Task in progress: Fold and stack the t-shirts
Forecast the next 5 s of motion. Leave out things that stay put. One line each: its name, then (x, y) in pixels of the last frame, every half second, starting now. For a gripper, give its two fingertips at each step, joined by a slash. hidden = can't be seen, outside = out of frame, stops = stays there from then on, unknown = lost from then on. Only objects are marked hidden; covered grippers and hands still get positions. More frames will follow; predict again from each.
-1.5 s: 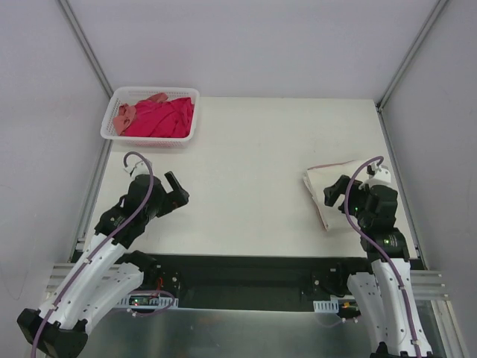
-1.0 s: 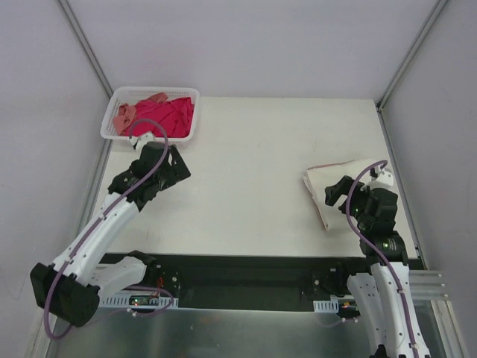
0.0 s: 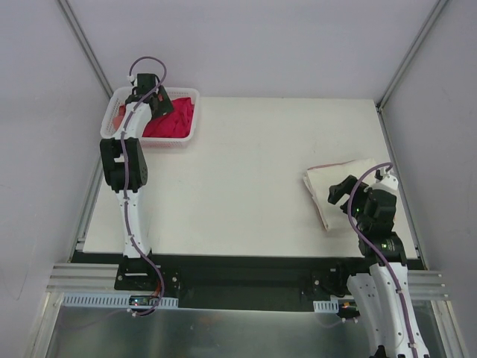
magenta t-shirt: (160, 119) (157, 108) (154, 98) (193, 91) (231, 131) (222, 206) (224, 202) stops
robot's left gripper: (148, 120)/(169, 111) (160, 114)/(162, 114) (151, 90)/(152, 90) (170, 53)/(172, 52) (199, 74)/(202, 76) (208, 174)/(230, 175) (170, 203)/(194, 193) (154, 211)/(174, 194) (152, 216)/(170, 198) (155, 215)/(173, 198) (165, 210)/(182, 194)
robot's right gripper: (332, 187)/(354, 198) (331, 187)/(353, 198) (330, 188)/(353, 197) (330, 190)/(353, 200) (332, 194)/(355, 204) (323, 196)/(346, 204) (278, 208)/(302, 203) (210, 245)/(224, 226) (216, 250)/(226, 235) (234, 239)/(235, 238) (267, 209)/(267, 208)

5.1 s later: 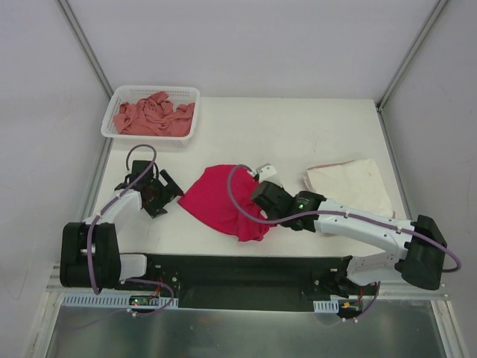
magenta t-shirt: (228, 201) (236, 202) (244, 201) (252, 194) (254, 187) (254, 204) (259, 213) stops
robot's left gripper: (167, 209)/(183, 194) (185, 205)/(197, 195) (194, 213)/(194, 213) (168, 166)/(168, 166) (103, 150)/(103, 150) (155, 175)/(155, 175) (161, 205)/(161, 205) (162, 209)/(162, 209) stops
robot's right gripper: (273, 207)/(273, 207) (283, 202)/(284, 202) (284, 201)/(285, 201) (314, 182)/(315, 182) (371, 155)/(372, 155) (315, 155)/(329, 153) (254, 202)/(277, 188) (209, 237)/(222, 223) (205, 234)/(217, 224) (217, 234)/(221, 231) (232, 219)/(232, 219)

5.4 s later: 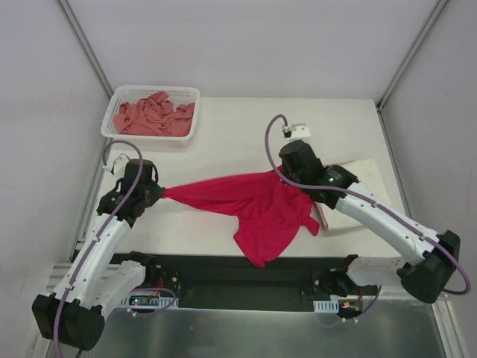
magenta t-shirt: (259, 208) (243, 128) (248, 183) (218, 198) (231, 208) (231, 209) (231, 209) (240, 195) (241, 190) stops
robot's left gripper: (158, 190)/(158, 190) (129, 86)/(129, 86) (39, 131)/(39, 131) (126, 61)/(126, 61) (188, 139)/(210, 129) (190, 197)/(214, 189) (188, 223)/(212, 214) (211, 177)/(233, 170) (240, 146)/(261, 144) (229, 161)/(253, 162) (211, 209)/(235, 207)
robot's right gripper: (286, 169)/(287, 168) (346, 90)/(346, 90) (428, 139)/(428, 138) (340, 77)/(340, 77) (285, 140)/(309, 138) (261, 156)/(282, 153) (252, 187)/(273, 185) (255, 220)/(277, 218) (241, 235)/(262, 230) (248, 230)/(270, 222) (260, 208)/(283, 204)

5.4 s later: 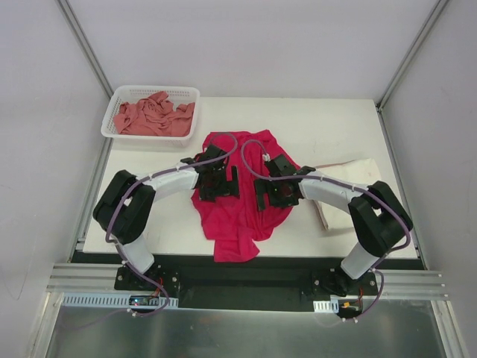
magenta t-shirt: (243, 189) (241, 186) (241, 187) (241, 187) (241, 187) (241, 187) (238, 187) (233, 188) stops
robot's left gripper: (215, 199)/(238, 196) (207, 171)/(229, 164) (208, 175)/(232, 171) (176, 237)/(198, 227) (177, 242)/(186, 237) (181, 234)/(181, 234) (164, 231)/(164, 231) (148, 230)/(148, 230) (140, 224)/(140, 224) stops
robot's right gripper: (259, 210)/(281, 207) (245, 234)/(267, 228) (274, 214)/(299, 214) (283, 218)/(307, 220) (282, 220)/(307, 221) (284, 224)/(308, 225) (285, 228)/(310, 231) (296, 226)/(322, 234) (292, 225)/(314, 232) (296, 229)/(304, 231) (301, 232)/(301, 232)

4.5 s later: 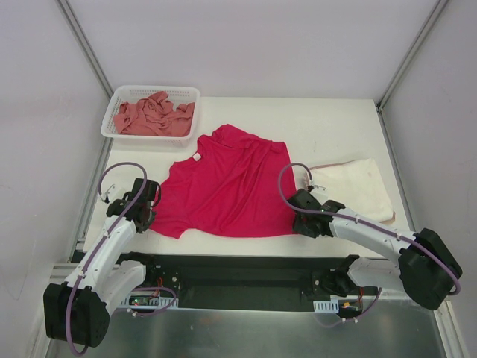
magenta t-shirt: (230, 189) (230, 186) (228, 174) (195, 197) (199, 219) (222, 231) (232, 233) (229, 223) (218, 205) (193, 204) (203, 213)
robot's left gripper: (142, 223)/(142, 223) (144, 221)/(144, 221) (129, 162)/(129, 162) (37, 150)/(38, 150) (21, 122)/(21, 122) (167, 130)/(167, 130) (176, 149)/(176, 149) (177, 125)/(177, 125) (142, 115)/(142, 115) (36, 145)/(36, 145) (87, 89)/(87, 89)
robot's right gripper: (296, 229)/(303, 231) (301, 231)/(301, 231) (317, 168)/(317, 168) (386, 150)/(386, 150) (396, 145)/(396, 145) (313, 156)/(313, 156) (299, 161)/(299, 161) (305, 150)/(305, 150) (312, 142)/(312, 142) (355, 164)/(355, 164) (342, 141)/(342, 141)

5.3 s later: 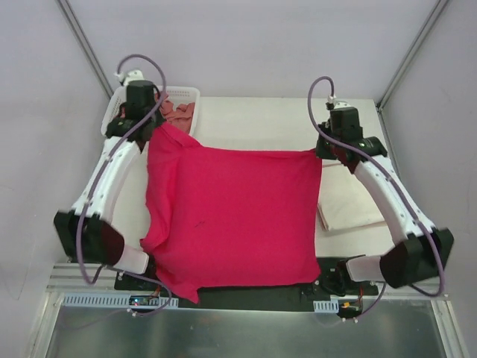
magenta t-shirt: (230, 213) (226, 209) (226, 214) (226, 217) (226, 219) (226, 219) (223, 218) (213, 217) (207, 216) stops
robot's left gripper: (153, 115)/(153, 115) (164, 138)/(164, 138) (160, 174)/(160, 174) (160, 191)/(160, 191) (161, 210)/(163, 208) (156, 204)/(169, 194) (173, 192)/(173, 192) (152, 192)/(152, 192) (144, 194)/(145, 194) stops
robot's right gripper: (318, 150)/(318, 150) (308, 155)/(308, 155) (310, 155)/(310, 155) (310, 164)/(311, 164) (308, 176)/(309, 176) (308, 176)/(309, 176) (305, 178)/(306, 177) (297, 176)/(298, 176) (286, 181)/(288, 180) (282, 204)/(294, 202) (280, 190)/(297, 189)

